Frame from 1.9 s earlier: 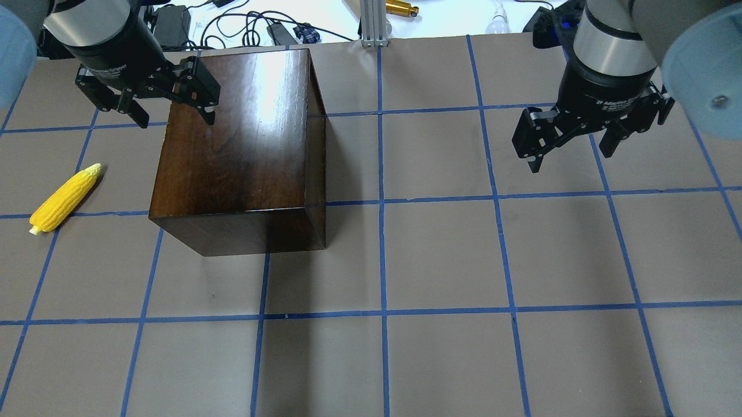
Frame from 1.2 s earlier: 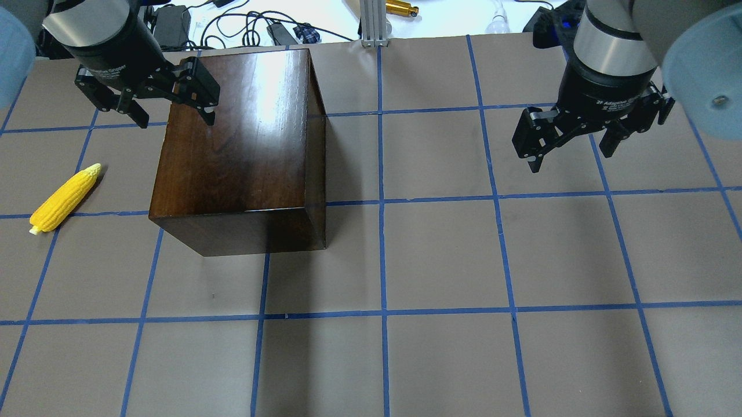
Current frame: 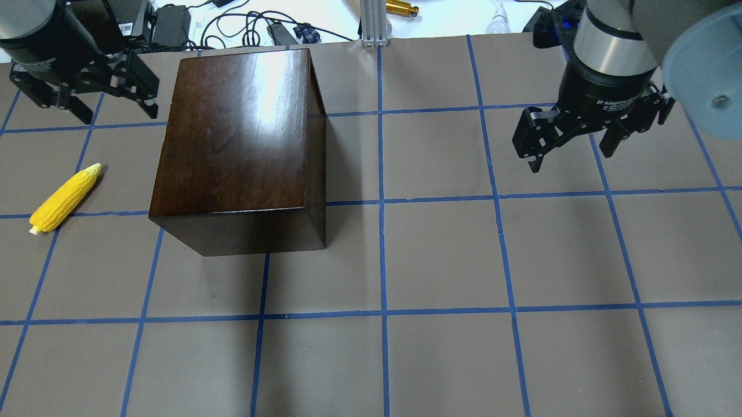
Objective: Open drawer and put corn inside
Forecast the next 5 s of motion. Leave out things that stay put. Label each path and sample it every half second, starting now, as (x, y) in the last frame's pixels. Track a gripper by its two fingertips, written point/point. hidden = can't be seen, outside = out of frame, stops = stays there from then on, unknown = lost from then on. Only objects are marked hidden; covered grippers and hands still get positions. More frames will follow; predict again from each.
robot's left gripper: (95, 119)/(155, 114) (8, 134)/(63, 133) (9, 154)/(56, 154) (46, 165)/(87, 163) (87, 164)/(122, 156) (120, 156)/(149, 144) (138, 152)/(167, 142) (145, 159)/(173, 148) (149, 163)/(177, 153) (144, 166)/(172, 156) (130, 168)/(160, 158)

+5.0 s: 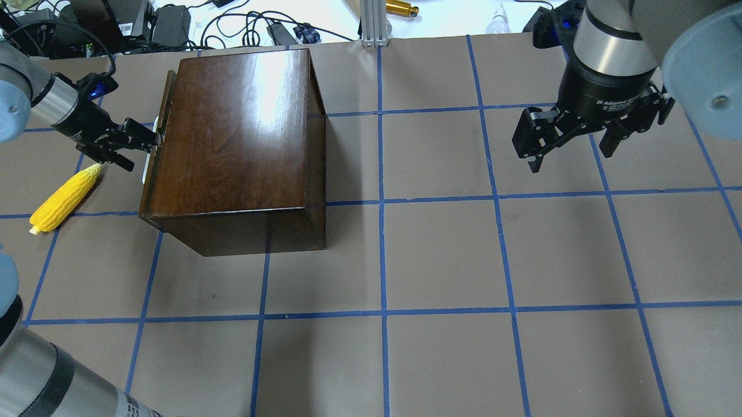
pale wooden drawer with dark front: (198, 153) (173, 154) (156, 156) (148, 157) (141, 159) stops
robot's left gripper: (131, 168)/(160, 158) (109, 173)/(138, 163) (91, 178)/(121, 167) (81, 180)/(110, 170) (74, 182)/(103, 172) (65, 178)/(94, 168) (39, 166)/(73, 158) (15, 171)/(53, 169) (23, 175)/(60, 177) (38, 187)/(74, 190) (46, 200)/(80, 202)

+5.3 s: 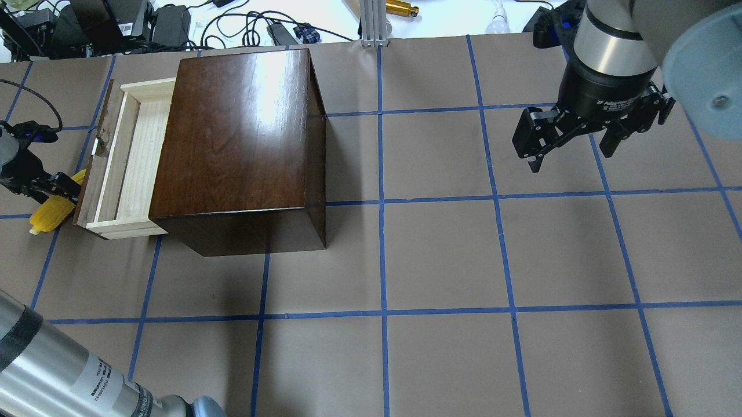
yellow corn cob: (66, 198) (66, 198) (64, 197) (63, 197) (38, 179) (19, 158) (39, 133) (81, 123) (109, 123) (120, 129) (132, 142)
robot's left gripper: (50, 203)/(83, 205) (52, 205)/(84, 206) (62, 207)/(79, 207) (62, 206)/(78, 207) (52, 196)/(63, 197) (34, 174)/(36, 174) (54, 153)/(56, 153) (107, 144)/(108, 144) (132, 145)/(133, 145) (129, 145)/(141, 144) (110, 140)/(148, 137)

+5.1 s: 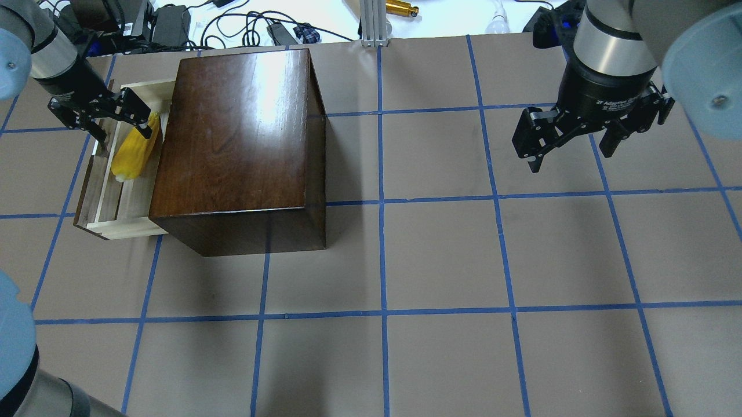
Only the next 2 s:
robot's left gripper: (106, 139)/(148, 135) (99, 134)/(143, 131) (101, 125)/(152, 121) (156, 119)/(212, 118) (172, 123)/(230, 125)

